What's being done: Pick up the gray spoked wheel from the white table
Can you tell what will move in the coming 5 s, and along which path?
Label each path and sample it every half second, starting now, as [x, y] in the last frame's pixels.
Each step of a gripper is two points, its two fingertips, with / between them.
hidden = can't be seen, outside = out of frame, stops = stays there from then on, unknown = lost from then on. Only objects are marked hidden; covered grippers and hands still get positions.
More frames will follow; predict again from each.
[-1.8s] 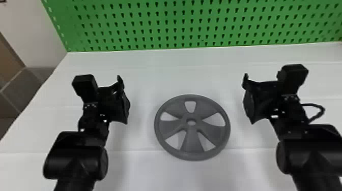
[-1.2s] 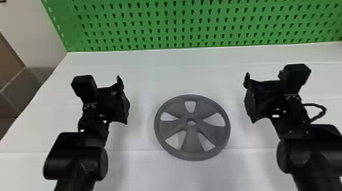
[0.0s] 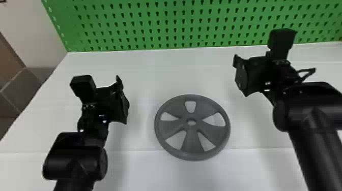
robot's left gripper: [94, 82]/[120, 79] [95, 81]/[122, 78] [95, 80]/[122, 77] [96, 79]/[123, 77] [96, 77]/[123, 76] [98, 75]/[125, 74] [98, 74]/[125, 73] stops
robot's right gripper: [237, 57]/[267, 54] [237, 48]/[266, 45] [236, 48]/[263, 45] [238, 65]/[264, 63] [243, 82]/[269, 79] [250, 99]/[276, 96] [246, 110]/[270, 106] [250, 112]/[274, 108] [252, 111]/[277, 108] [250, 111]/[275, 108] [243, 112]/[267, 108]

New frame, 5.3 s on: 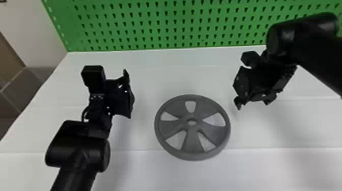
robot's right gripper: [239, 110]/[265, 105] [231, 111]/[257, 107] [218, 111]/[244, 106] [208, 113]/[235, 112] [209, 113]/[236, 111] [211, 113]/[237, 110] [212, 119]/[237, 115] [216, 120]/[240, 114] [216, 121]/[240, 116] stops

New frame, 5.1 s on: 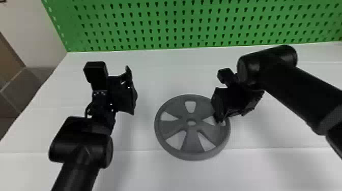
gray spoked wheel: [192, 127] [192, 127] [192, 127] [192, 127] [192, 127] [193, 128] [195, 129] [195, 126] [194, 123] [195, 110] [197, 84]
robot's left gripper: [102, 69]/[130, 69] [103, 69]/[130, 68] [102, 68]/[130, 68] [103, 68]/[130, 68] [103, 68]/[130, 68] [103, 68]/[130, 68] [103, 68]/[130, 68] [102, 69]/[130, 68] [102, 69]/[129, 68] [97, 71]/[125, 70] [91, 71]/[119, 69]
robot's right gripper: [218, 123]/[240, 116] [215, 124]/[236, 118] [215, 122]/[236, 117] [218, 122]/[233, 117] [220, 121]/[234, 117] [223, 121]/[232, 119] [226, 120]/[229, 120] [226, 120]/[229, 120] [226, 120]/[228, 119] [226, 104]/[228, 104] [229, 80]/[232, 80]

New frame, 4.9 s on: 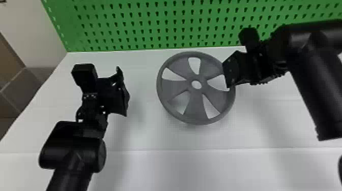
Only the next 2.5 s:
gray spoked wheel: [196, 87] [203, 69] [215, 64] [221, 63] [225, 63] [229, 62]
robot's left gripper: [92, 71]/[120, 69] [87, 69]/[116, 67] [85, 68]/[114, 66] [86, 69]/[115, 67] [91, 71]/[119, 68] [94, 69]/[121, 67]
robot's right gripper: [228, 85]/[231, 85] [237, 70]/[239, 70] [250, 65]/[253, 65] [263, 65]/[266, 65] [273, 64]/[276, 64] [270, 64]/[273, 64]

